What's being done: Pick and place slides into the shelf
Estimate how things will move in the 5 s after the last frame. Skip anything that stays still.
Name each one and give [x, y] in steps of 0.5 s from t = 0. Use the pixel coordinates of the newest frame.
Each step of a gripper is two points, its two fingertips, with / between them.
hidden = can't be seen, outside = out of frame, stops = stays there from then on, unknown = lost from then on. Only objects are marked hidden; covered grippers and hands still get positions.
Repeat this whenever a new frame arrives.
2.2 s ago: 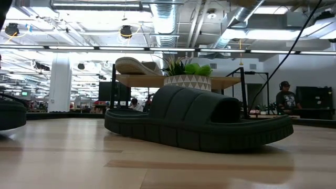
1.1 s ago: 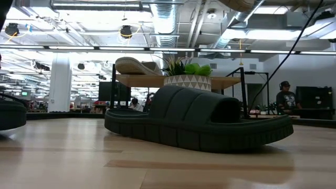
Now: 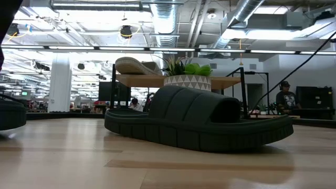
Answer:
beige slide sandal: hidden hidden [200, 5] [194, 20] [190, 33] [182, 30] [171, 22] [159, 13] [168, 18] [178, 34] [180, 49]
robot's left gripper: outside outside outside [184, 19]/[184, 19] [179, 31]/[179, 31] [183, 30]/[183, 30] [175, 17]/[175, 17] [146, 13]/[146, 13] [164, 22]/[164, 22] [170, 39]/[170, 39] [170, 52]/[170, 52]
robot's right gripper: outside outside [299, 21]/[295, 29] [303, 25]/[299, 34] [305, 25]/[300, 34] [305, 25]/[300, 34] [304, 25]/[300, 34] [297, 17]/[294, 28] [297, 17]/[294, 29] [304, 24]/[300, 33] [307, 27]/[303, 36]

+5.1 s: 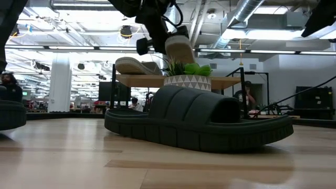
beige slide sandal: [180, 53] [177, 57] [174, 58] [175, 59] [176, 61] stops
robot's left gripper: [169, 54]/[169, 54] [165, 60]/[165, 60] [163, 62]/[163, 62] [165, 60]/[168, 59] [163, 61]/[171, 60] [163, 64]/[172, 62] [159, 56]/[169, 55] [165, 39]/[174, 37] outside outside outside
robot's right gripper: [307, 27]/[303, 36] [309, 28]/[304, 37] [309, 28]/[304, 36] [309, 28]/[304, 37] [309, 28]/[304, 36] [309, 28]/[304, 36] [309, 28]/[304, 36] [309, 27]/[304, 36] [286, 10]/[282, 23] [258, 8]/[260, 19] [209, 5]/[209, 5]

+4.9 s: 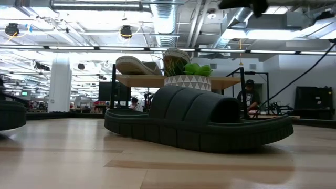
robot's right gripper: [216, 7]/[217, 7] [190, 8]/[190, 8] [175, 30]/[175, 30] [165, 44]/[165, 44] [164, 43]/[164, 43] [167, 45]/[167, 45] [189, 48]/[189, 48] [196, 16]/[196, 16] outside outside outside

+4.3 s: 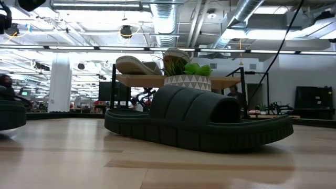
robot's right gripper: outside outside outside outside [202, 18]/[202, 18] [209, 26]/[209, 26] [263, 43]/[271, 47] [237, 16]/[280, 47] [247, 79]/[301, 96] [264, 91]/[307, 99] [271, 109]/[317, 115]

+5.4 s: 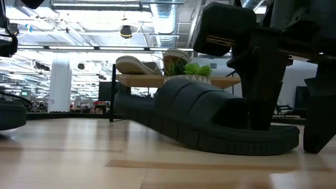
black slide sandal: [205, 120] [205, 121] [225, 110] [242, 78] [197, 29] hidden hidden hidden hidden [295, 9] [274, 22]
robot's right gripper: [260, 150]/[307, 160] [276, 153]/[277, 153] outside outside outside outside outside outside outside [278, 1]/[278, 1] [261, 23]/[261, 23]

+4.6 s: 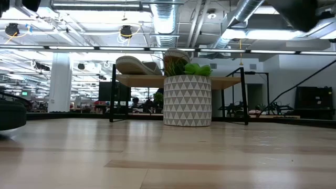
black slide sandal: [295, 9] [268, 26] [242, 42] [234, 54] [223, 53] [223, 59] [221, 62] [220, 64] [219, 64] stops
robot's right gripper: [277, 5]/[277, 5] [258, 24]/[258, 24] [236, 27]/[236, 27] [228, 43]/[228, 43] [219, 39]/[219, 39] [218, 50]/[218, 50] [214, 56]/[214, 56] [214, 56]/[214, 56] [213, 58]/[212, 58] [212, 63]/[211, 63] [212, 64]/[212, 63]

